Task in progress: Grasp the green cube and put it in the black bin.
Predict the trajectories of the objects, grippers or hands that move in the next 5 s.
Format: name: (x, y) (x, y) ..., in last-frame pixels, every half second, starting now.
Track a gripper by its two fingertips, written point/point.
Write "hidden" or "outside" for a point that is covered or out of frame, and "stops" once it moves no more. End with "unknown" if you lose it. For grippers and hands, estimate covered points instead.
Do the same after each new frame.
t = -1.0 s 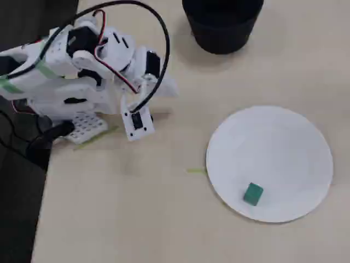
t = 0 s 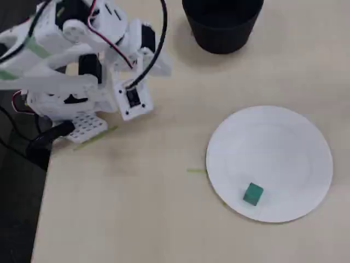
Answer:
green cube: (253, 194) (253, 194) (253, 194) (253, 194) (253, 194) (253, 194) (251, 192) (269, 155) (300, 100) hidden (222, 18)
white robot gripper: (168, 75)/(171, 73) (226, 101)/(232, 98) (269, 129)/(281, 128) (256, 166)/(286, 172) (246, 185)/(293, 199) (243, 190)/(287, 204) (241, 190)/(269, 199) (262, 155)/(279, 156) (294, 104)/(310, 96) outside outside

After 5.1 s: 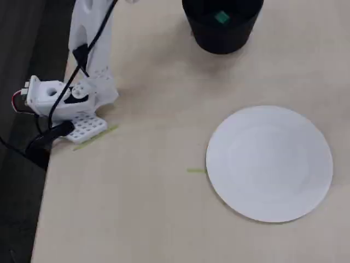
green cube: (222, 18) (239, 25) stops
white robot gripper: outside outside (192, 41)/(195, 37) (178, 79)/(180, 77) (177, 93)/(180, 90) (178, 97)/(180, 95) stops

